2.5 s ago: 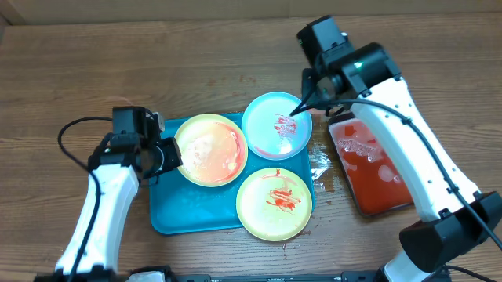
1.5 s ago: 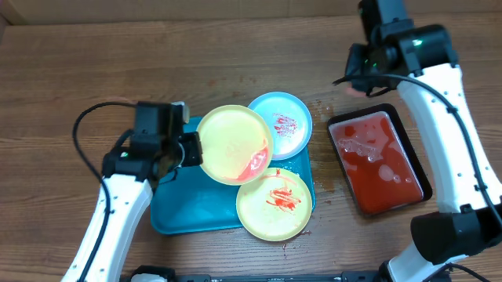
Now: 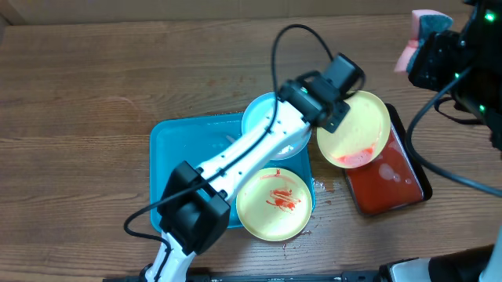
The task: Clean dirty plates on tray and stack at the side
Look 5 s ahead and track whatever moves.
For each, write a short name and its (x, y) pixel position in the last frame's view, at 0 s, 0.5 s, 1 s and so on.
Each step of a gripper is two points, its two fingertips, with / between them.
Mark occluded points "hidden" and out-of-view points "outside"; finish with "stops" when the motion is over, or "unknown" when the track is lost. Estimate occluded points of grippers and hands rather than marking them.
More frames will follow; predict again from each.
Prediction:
yellow plate with pink smear: (354, 129) (365, 131) (369, 128) (371, 132) (371, 129) (366, 132) (364, 126) (361, 118) (359, 110) (324, 92) (226, 57)
pink and teal sponge: (422, 42) (421, 44) (420, 44) (424, 41) (438, 31) hidden hidden hidden hidden hidden hidden
robot's left gripper: (328, 109)/(328, 109) (344, 106)/(344, 107) (348, 105)/(349, 106) (359, 109)/(359, 110) (362, 105)/(362, 105) (360, 108)/(360, 109) (359, 103)/(359, 103) (361, 102)/(361, 103) (351, 87)/(351, 88) (308, 77)/(308, 77) (176, 55)/(177, 54)
robot's right gripper: (428, 48)/(429, 48) (427, 49)/(427, 49) (426, 48)/(426, 48) (426, 48)/(427, 48) (477, 44)/(477, 45) outside outside outside outside outside outside

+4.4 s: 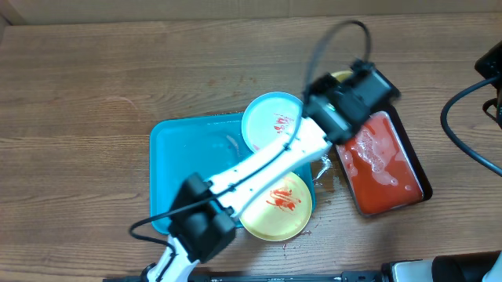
yellow plate with pink smear: (342, 101) (252, 57) (123, 56) (107, 123) (107, 131) stops
pink and teal sponge: hidden hidden hidden hidden (479, 36) (477, 35) (475, 35) (473, 36) (470, 38) (468, 40) (466, 41)
robot's left gripper: (318, 83)/(318, 83) (208, 52)/(208, 52) (83, 71)/(83, 71) (82, 146)/(82, 146) (76, 160)/(84, 151) (73, 170)/(97, 141) (126, 128)/(159, 108) (226, 130)/(241, 132) (236, 135)/(251, 137) (239, 138)/(252, 137) (247, 135)/(247, 135)
robot's right gripper: outside outside (498, 48)/(499, 48) (491, 46)/(492, 46) (488, 45)/(489, 46) (488, 43)/(489, 43) (488, 42)/(488, 42) (481, 44)/(481, 44) stops

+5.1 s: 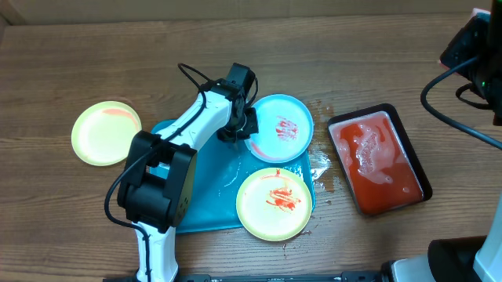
light blue plate: (278, 128) (233, 146) (236, 144) (241, 141) (242, 141) stops
pink and teal sponge: (466, 41) (457, 41) (398, 46) (331, 63) (272, 130) (235, 153) (242, 147) (256, 143) (232, 145) (246, 122) (262, 133)
robot's left gripper: (244, 136)/(244, 136) (199, 145)/(199, 145) (199, 138)/(199, 138) (210, 135)/(211, 135) (211, 136)/(212, 136) (212, 136)/(212, 136) (212, 137)/(212, 137) (213, 139)/(213, 139) (211, 140)/(211, 140) (211, 140)/(211, 140) (215, 140)/(215, 140)
robot's right gripper: (477, 46)/(477, 46) (461, 45)/(461, 45) (404, 49)/(404, 49) (325, 66)/(326, 66) (270, 131)/(270, 131) (236, 155)/(236, 155) (254, 138)/(254, 138) (255, 139)/(255, 139) (224, 148)/(224, 148) (252, 120)/(252, 120) (277, 132)/(277, 132)

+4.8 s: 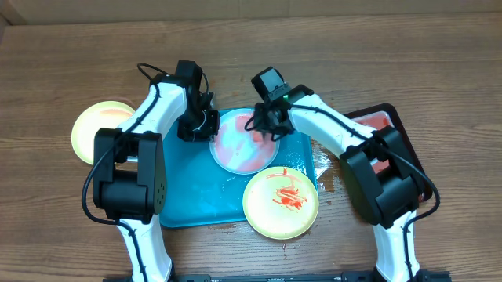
light blue plate: (245, 141) (246, 144) (246, 142) (247, 141) (247, 140) (247, 140) (252, 124) (272, 108) (300, 105) (327, 104) (353, 113)
pink and teal sponge: (261, 128) (264, 141) (250, 150) (261, 147) (264, 132) (261, 121) (309, 49) (370, 45) (401, 37) (429, 31) (446, 39)
robot's left gripper: (213, 140)/(213, 140) (215, 141)/(215, 141) (214, 140)/(215, 140) (214, 141)/(215, 141) (215, 141)/(215, 141) (215, 141)/(215, 141) (220, 121)/(220, 121) (236, 108)/(236, 108) (260, 95)/(261, 95) (291, 91)/(291, 91) (342, 110)/(342, 110)
robot's right gripper: (270, 126)/(270, 126) (263, 144)/(263, 144) (235, 158)/(235, 158) (271, 145)/(271, 145) (271, 132)/(271, 132) (263, 115)/(263, 115) (325, 49)/(325, 49) (377, 46)/(377, 46) (383, 45)/(383, 45) (451, 36)/(451, 36) (471, 53)/(471, 53)

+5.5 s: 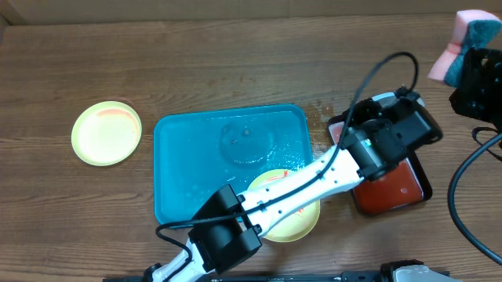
light blue plate: (381, 122) (373, 115) (371, 114) (366, 112) (359, 110) (343, 97) (279, 61) (211, 88) (165, 106) (129, 121) (104, 131)
pink and teal sponge: (464, 48) (465, 46) (464, 48) (464, 48) (464, 48) (463, 47) (438, 42) (411, 44) (401, 46) stops
robot's left gripper: (362, 101)/(362, 101) (360, 92)/(360, 92) (360, 93)/(360, 93) (359, 93)/(359, 93) (356, 101)/(356, 102) (309, 86)/(310, 87) (232, 59)/(233, 59) (171, 102)/(171, 102) (134, 125)/(134, 125) (88, 135)/(88, 135) (83, 162)/(86, 156)
robot's right gripper: (472, 53)/(472, 54) (473, 52)/(473, 52) (472, 53)/(472, 53) (472, 53)/(472, 53) (472, 53)/(472, 53) (472, 53)/(472, 53) (442, 46)/(442, 46) (408, 47)/(408, 47) (406, 48)/(407, 48) stops

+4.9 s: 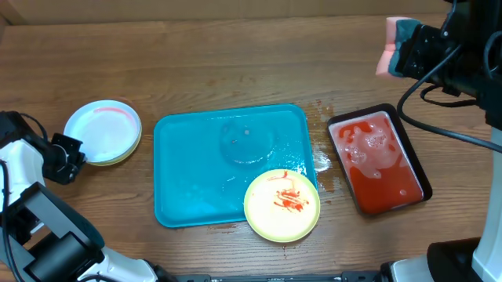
yellow plate with red stains: (282, 205) (282, 205) (282, 205) (282, 205) (282, 205) (282, 206) (286, 205) (273, 189) (247, 166) (242, 162) (243, 159)
pink and teal sponge: (398, 48) (398, 49) (398, 50) (398, 53) (398, 56) (398, 56) (398, 56) (397, 56) (369, 69) (301, 112) (252, 146)
robot's left gripper: (85, 160)/(85, 159) (83, 162)/(89, 150) (184, 142)/(203, 137) (250, 190)/(270, 190) (238, 213)/(261, 209) (239, 216)/(266, 211) (248, 215)/(265, 212) (243, 205)/(243, 205) (209, 171)/(209, 171) (209, 158)/(209, 158) (210, 158)/(210, 158)
robot's right gripper: (404, 49)/(404, 49) (404, 50)/(404, 50) (404, 51)/(404, 51) (403, 56)/(404, 56) (403, 57)/(404, 57) (403, 57)/(404, 57) (403, 58)/(404, 58) (403, 58)/(404, 58) (377, 63)/(377, 63) (296, 112)/(296, 112) (255, 147)/(256, 147)

